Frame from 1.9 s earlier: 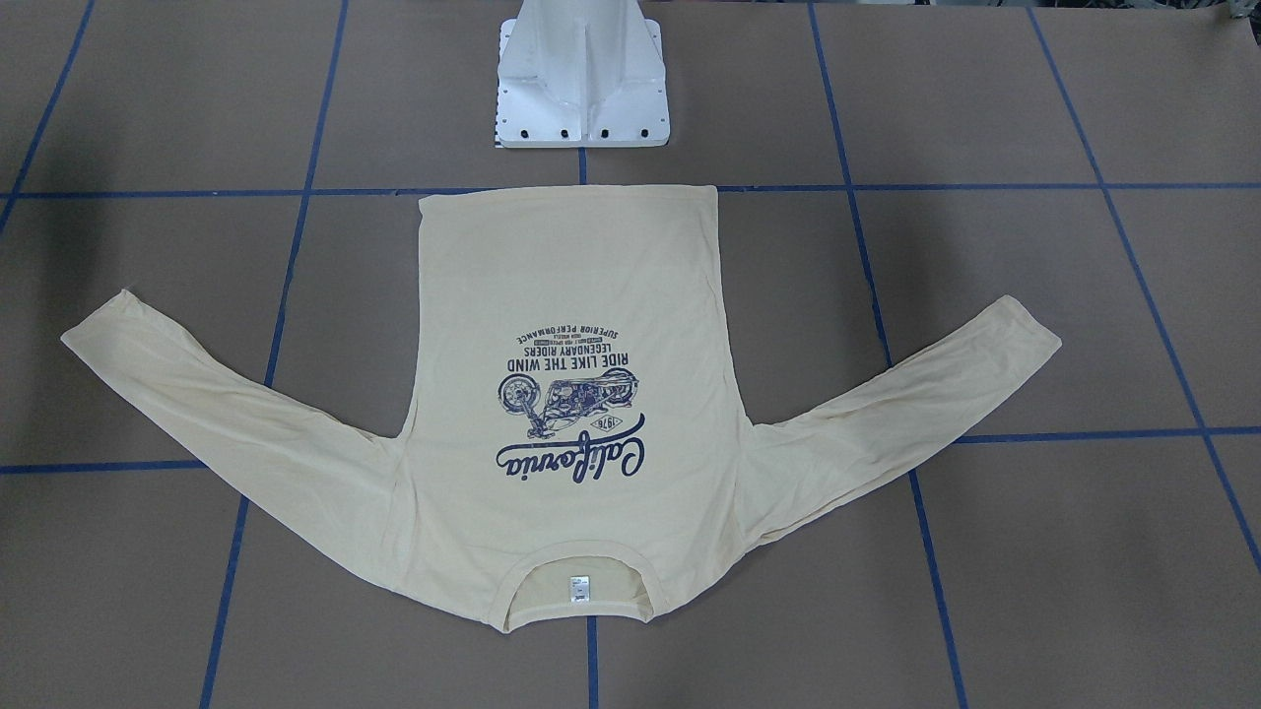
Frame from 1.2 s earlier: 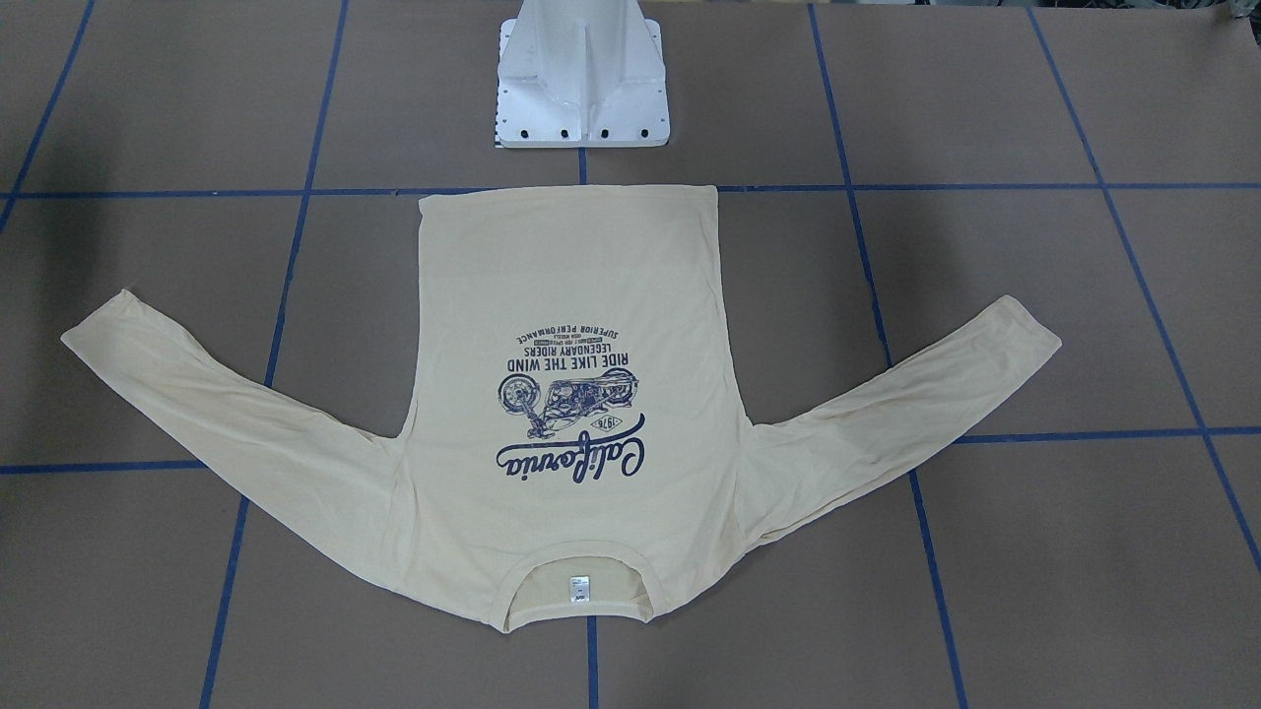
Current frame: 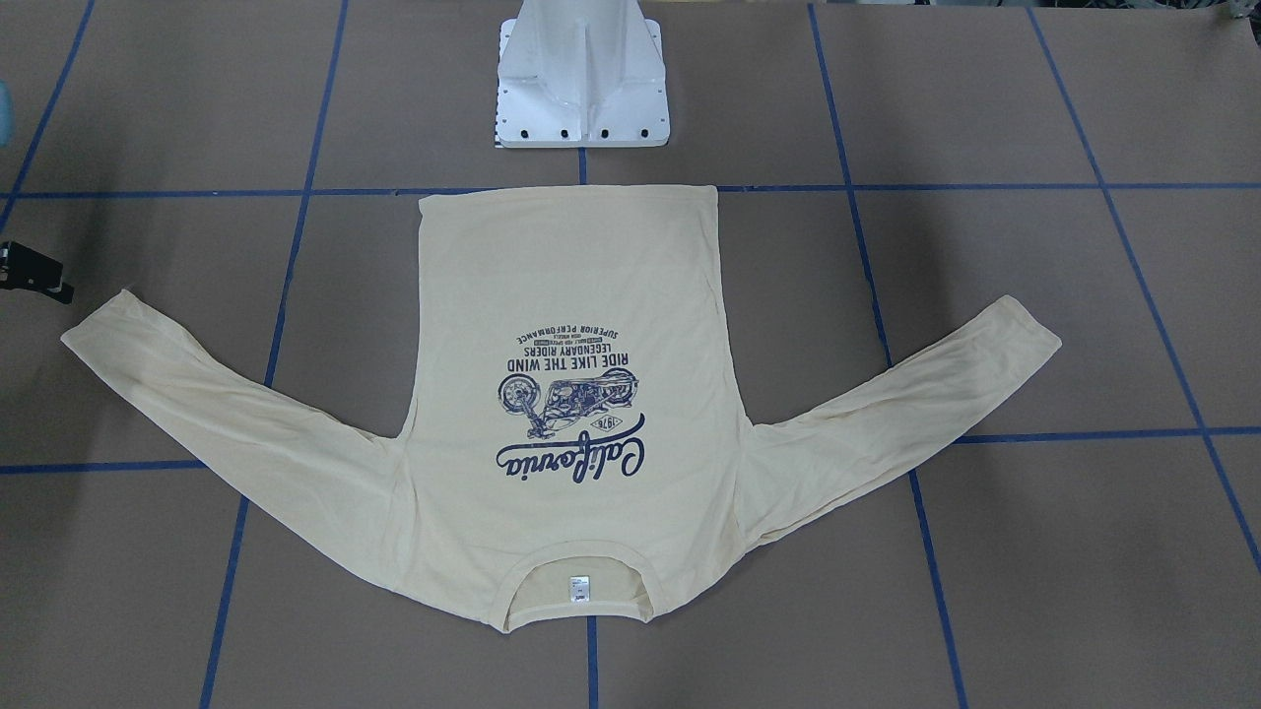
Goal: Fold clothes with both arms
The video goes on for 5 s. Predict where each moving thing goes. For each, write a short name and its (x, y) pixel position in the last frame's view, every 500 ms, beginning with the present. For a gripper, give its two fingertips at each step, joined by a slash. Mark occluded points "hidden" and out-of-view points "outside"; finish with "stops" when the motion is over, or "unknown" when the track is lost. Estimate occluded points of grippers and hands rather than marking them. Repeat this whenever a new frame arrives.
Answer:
cream long-sleeved shirt: (565, 410) (565, 410) (565, 410) (565, 410) (565, 410) (567, 410) (571, 410) (576, 411) (582, 412) (596, 412) (610, 413)
robot's right gripper: (77, 312)/(10, 315) (99, 345)/(44, 339) (101, 352)/(64, 344) (101, 349)/(60, 340) (97, 346)/(57, 337) (88, 343)/(67, 338) (85, 338)/(84, 338) (199, 366)/(198, 366) (450, 397)/(449, 397) (663, 414)/(662, 414) (740, 413)/(739, 413)

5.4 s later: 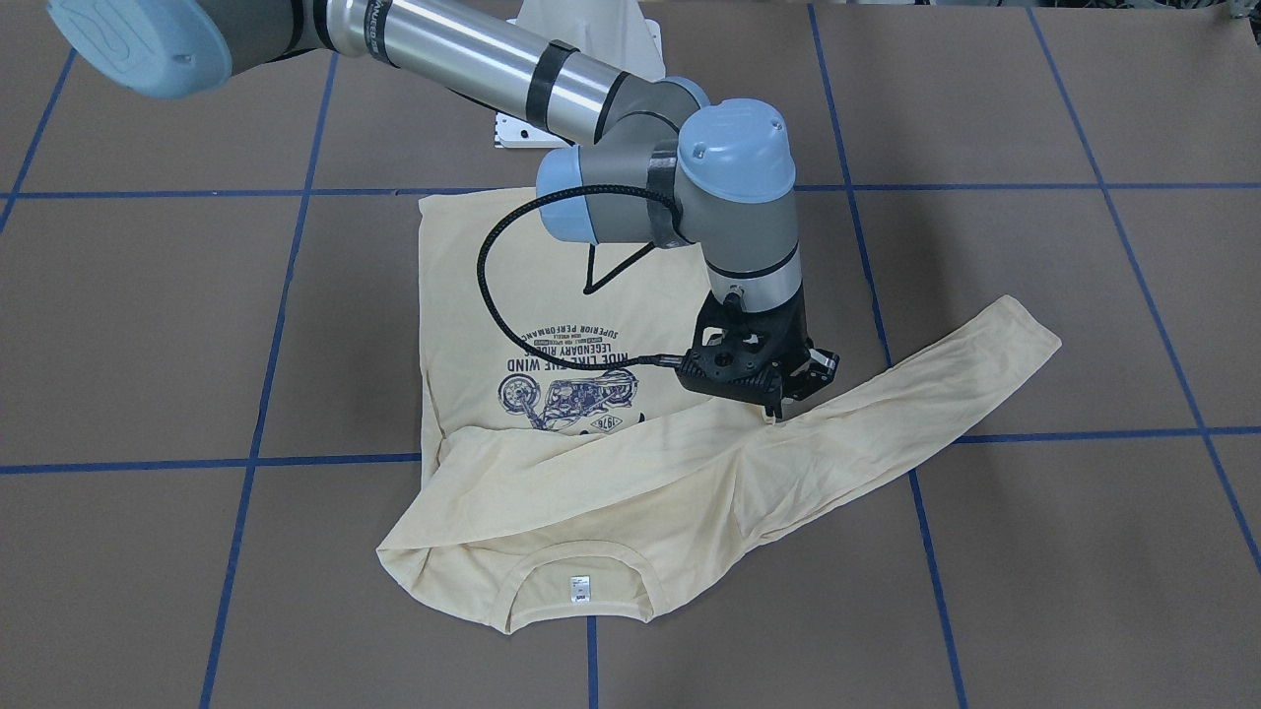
robot's left gripper: outside outside (1203, 335)/(1140, 320) (1100, 336)/(1045, 326) (1075, 347)/(1034, 339) (1065, 347)/(1037, 342) (1064, 346)/(1039, 342) (1063, 346)/(1042, 342) (1052, 341)/(1051, 341) (999, 338)/(999, 338) (797, 350)/(797, 350)
robot's right gripper: (781, 414)/(775, 412) (811, 426)/(754, 413) (729, 433)/(654, 411) (564, 431)/(501, 408) (515, 423)/(454, 401) (512, 423)/(451, 401) (513, 423)/(453, 401) (514, 422)/(453, 401) (512, 423)/(451, 401) (415, 410)/(358, 389) (279, 405)/(221, 390)

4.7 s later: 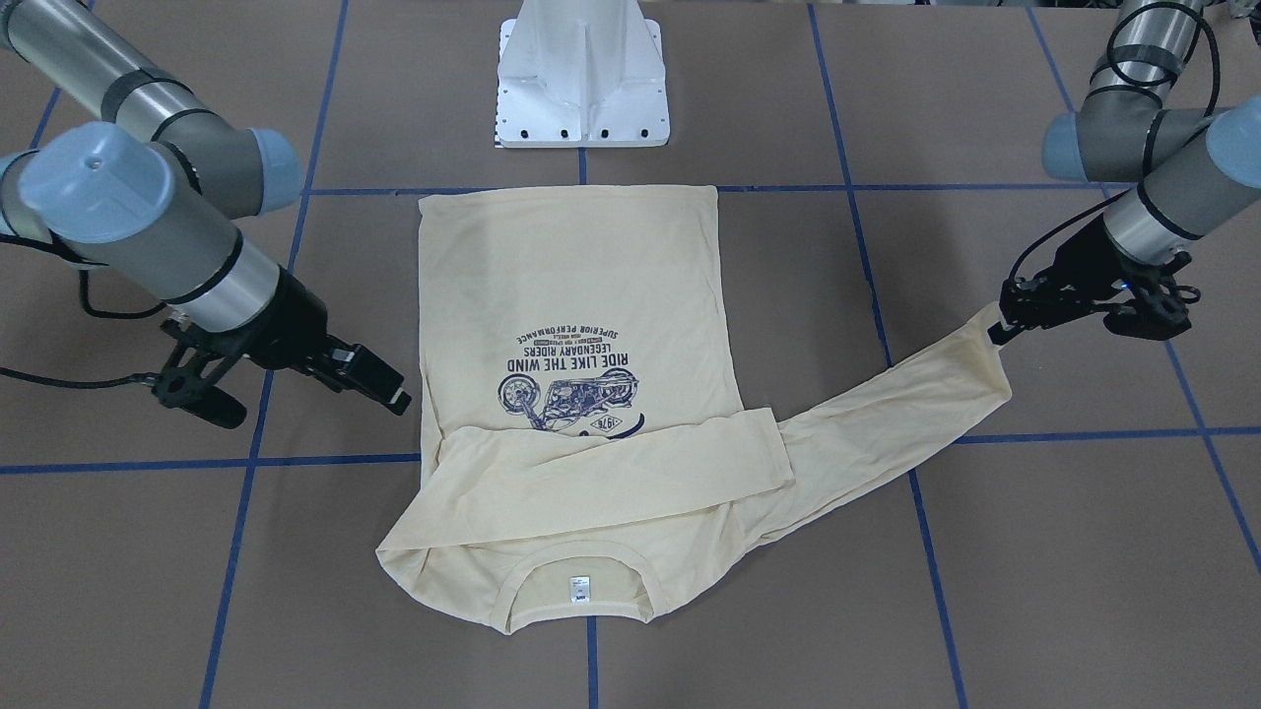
cream long-sleeved shirt: (617, 414) (598, 414) (583, 414) stops
robot's left gripper: (936, 354)/(936, 354) (689, 327)/(688, 327) (515, 327)/(515, 327) (449, 353)/(448, 353) (420, 376)/(420, 377) (405, 395)/(404, 395) (420, 394)/(386, 403) (489, 367)/(428, 378) (636, 366)/(579, 367) (680, 379)/(623, 379) (682, 379)/(625, 380)
robot's right gripper: (351, 404)/(294, 386) (238, 406)/(179, 394) (188, 406)/(126, 397) (174, 407)/(112, 396) (147, 403)/(84, 394) (143, 404)/(80, 394) (142, 403)/(80, 393) (221, 378)/(165, 361) (382, 294)/(337, 274) (441, 237)/(403, 218) (443, 223)/(407, 204)

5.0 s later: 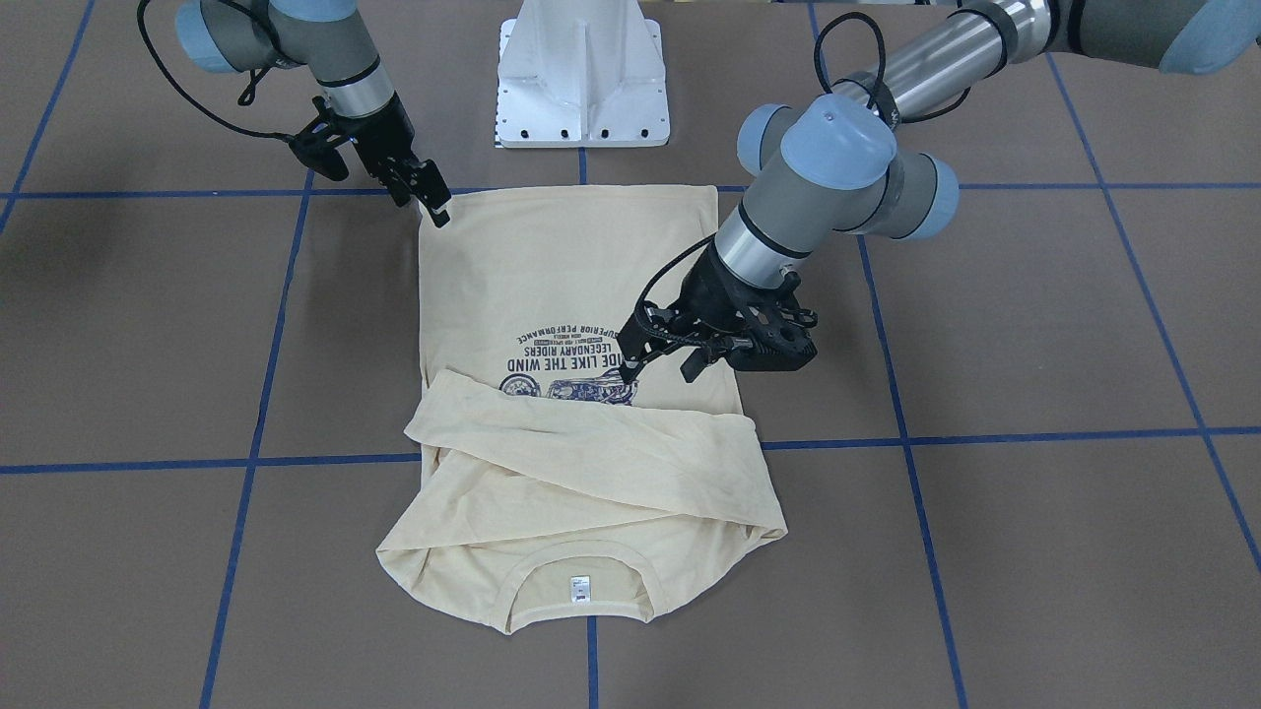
robot's left gripper: (682, 379)/(625, 380) (682, 379)/(625, 380) (681, 379)/(624, 379) (682, 379)/(625, 380) (682, 379)/(625, 380) (682, 379)/(625, 380) (683, 379)/(625, 380) (684, 380)/(626, 381) (689, 379)/(633, 380) (719, 338)/(668, 342) (704, 256)/(657, 265)
robot's right gripper: (443, 223)/(407, 204) (442, 219)/(408, 201) (441, 218)/(407, 199) (443, 215)/(409, 197) (445, 212)/(410, 194) (445, 211)/(411, 194) (441, 212)/(414, 198) (436, 210)/(422, 203) (425, 203)/(425, 203) (408, 191)/(408, 191) (408, 186)/(408, 186)

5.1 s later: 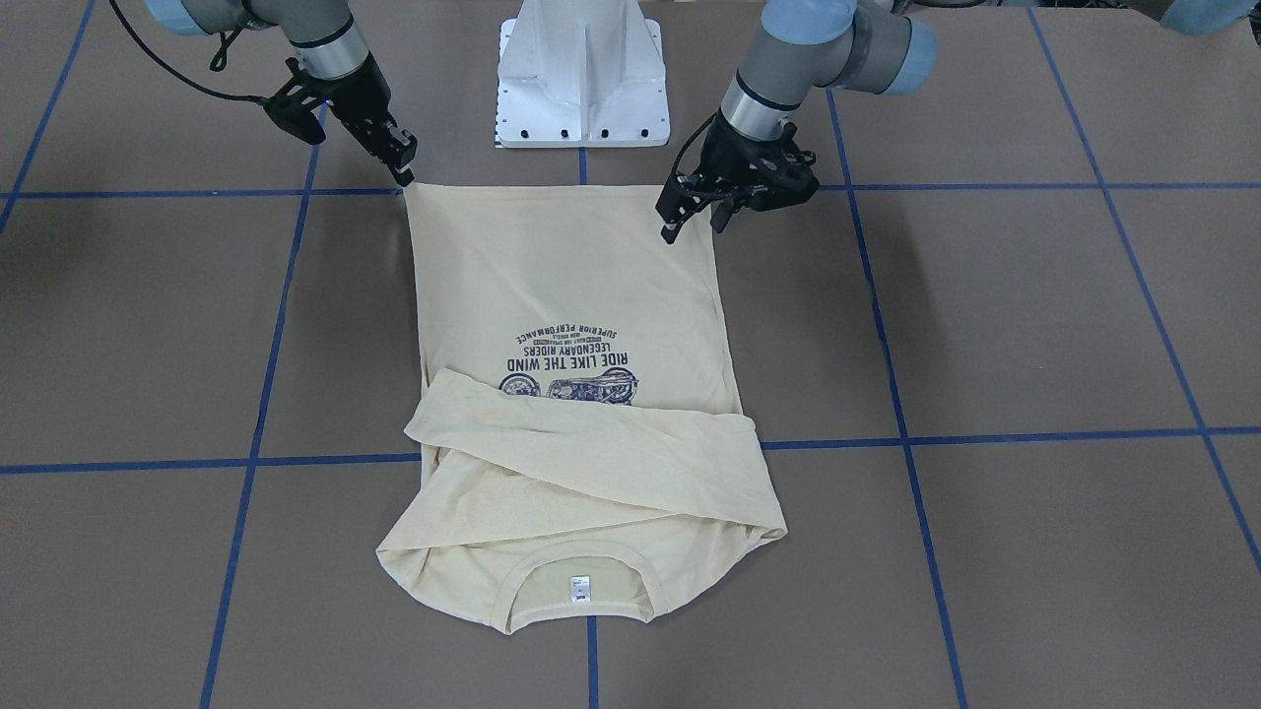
cream long-sleeved shirt: (575, 412) (575, 412) (575, 412) (575, 412) (575, 412) (575, 412) (575, 408) (578, 431) (580, 452) (582, 469) (583, 486)
robot's left gripper: (711, 233)/(666, 242) (726, 202)/(684, 212) (720, 195)/(684, 204) (715, 188)/(683, 197) (716, 191)/(687, 199) (710, 194)/(693, 199) (694, 178)/(693, 178) (721, 224)/(720, 224) (768, 344)/(767, 345) (775, 417)/(774, 417) (782, 496)/(782, 496)
robot's right gripper: (408, 185)/(408, 185) (408, 185)/(408, 185) (408, 184)/(408, 184) (408, 185)/(408, 184) (408, 185)/(408, 185) (408, 184)/(408, 184) (411, 179)/(411, 179) (401, 215)/(401, 215) (387, 327)/(387, 327) (372, 446)/(372, 446) (388, 513)/(387, 512)

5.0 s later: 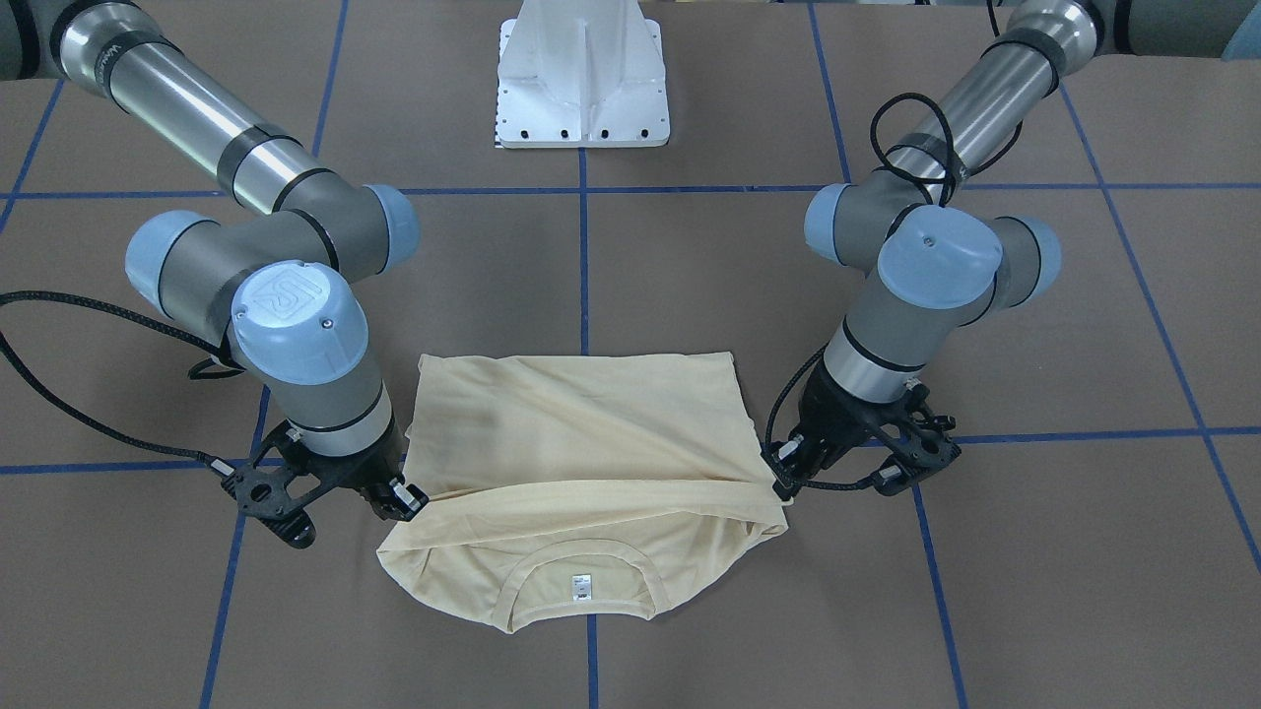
robot's left gripper: (782, 495)/(782, 495) (793, 534)/(792, 535) (793, 537)/(792, 538) (789, 534)/(787, 535) (807, 531)/(779, 544) (820, 527)/(788, 538) (820, 491)/(786, 501) (831, 487)/(795, 497) (840, 490)/(805, 501) stops
robot's right gripper: (388, 512)/(387, 512) (393, 547)/(392, 547) (387, 569)/(387, 569) (387, 577)/(387, 576) (409, 586)/(382, 569) (423, 586)/(359, 549) (393, 543)/(330, 512) (435, 459)/(375, 434) (453, 427)/(402, 399) (445, 397)/(402, 370) (444, 376)/(410, 353)

